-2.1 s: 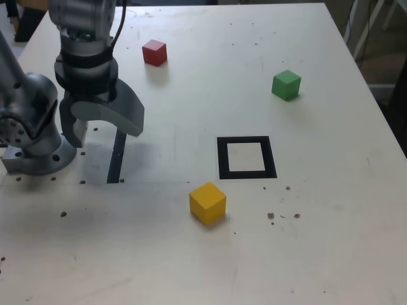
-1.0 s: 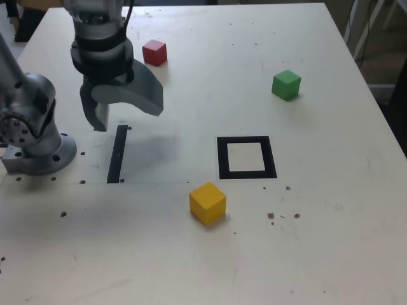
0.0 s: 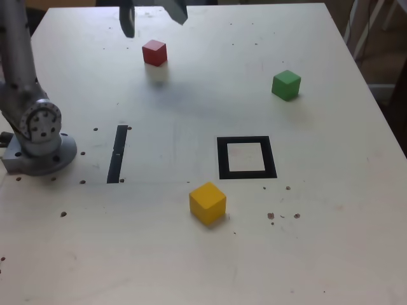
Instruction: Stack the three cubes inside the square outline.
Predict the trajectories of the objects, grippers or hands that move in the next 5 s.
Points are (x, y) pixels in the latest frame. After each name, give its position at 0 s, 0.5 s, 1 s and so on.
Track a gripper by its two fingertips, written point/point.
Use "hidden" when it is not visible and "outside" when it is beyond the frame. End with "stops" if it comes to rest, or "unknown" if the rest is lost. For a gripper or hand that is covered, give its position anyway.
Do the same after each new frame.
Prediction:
red cube: (155, 53) (155, 53) (155, 53) (155, 53) (158, 53) (164, 52) (165, 50) (164, 57) (171, 71) (206, 106) (241, 142)
gripper: (184, 37)/(135, 31) (171, 38)/(128, 24) (170, 53)/(133, 38) (172, 69)/(140, 56) (176, 76)/(149, 67) (182, 72)/(157, 63) (171, 61)/(160, 58) (169, 61)/(159, 58) (178, 85)/(167, 82) (220, 134)/(207, 132) (243, 158)/(230, 157)

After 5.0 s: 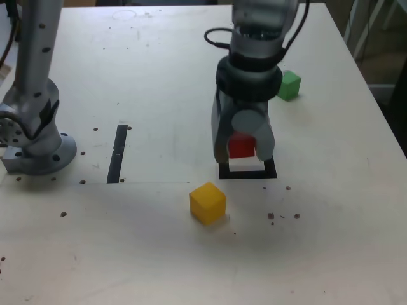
red cube: (241, 142) (244, 150) stops
gripper: (243, 158)/(230, 157) (245, 166)/(233, 165) (260, 166)/(237, 164) (283, 167)/(231, 160) (281, 133)/(222, 133) (230, 140)/(170, 140) (215, 177)/(156, 180) (233, 195)/(178, 204) (230, 207)/(184, 213) (232, 212)/(194, 217) (221, 215)/(202, 218)

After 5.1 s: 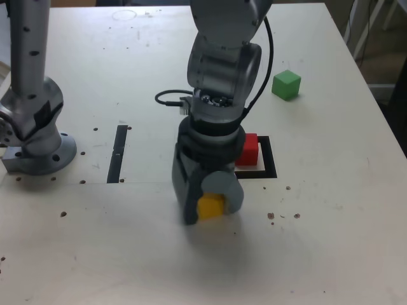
yellow cube: (208, 200) (203, 161) (217, 129) (226, 115) (245, 120) (246, 127) (248, 129) stops
gripper: (215, 212)/(196, 214) (211, 174)/(190, 173) (229, 143)/(208, 140) (239, 132)/(219, 131) (253, 133)/(234, 131) (253, 142)/(234, 139) (256, 144)/(238, 142) (258, 147)/(237, 144) (280, 149)/(235, 143) (284, 132)/(226, 125) (292, 83)/(235, 79)

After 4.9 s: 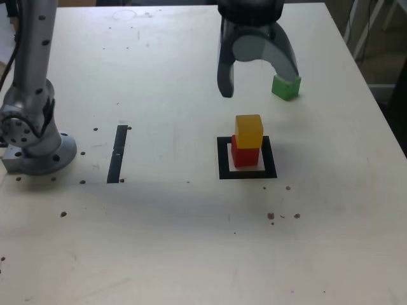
green cube: (286, 85) (286, 85) (286, 85) (286, 85) (286, 85) (284, 81) (277, 69) (270, 58) (264, 59) (257, 77) (250, 95)
gripper: (291, 93)/(233, 88) (305, 69)/(252, 65) (313, 81)/(265, 66) (310, 95)/(272, 71) (305, 104)/(272, 80) (290, 96)/(276, 86) (283, 86)/(279, 84) (278, 77)/(275, 76) (253, 60)/(249, 59) (251, 89)/(246, 88) (242, 103)/(237, 102)

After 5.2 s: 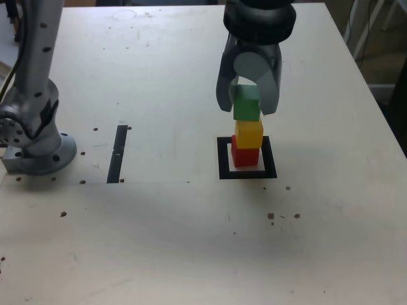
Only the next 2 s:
green cube: (247, 102) (250, 105) (250, 110) stops
gripper: (244, 106)/(239, 105) (246, 109)/(242, 108) (262, 118)/(241, 113) (292, 127)/(233, 111) (280, 86)/(216, 76)

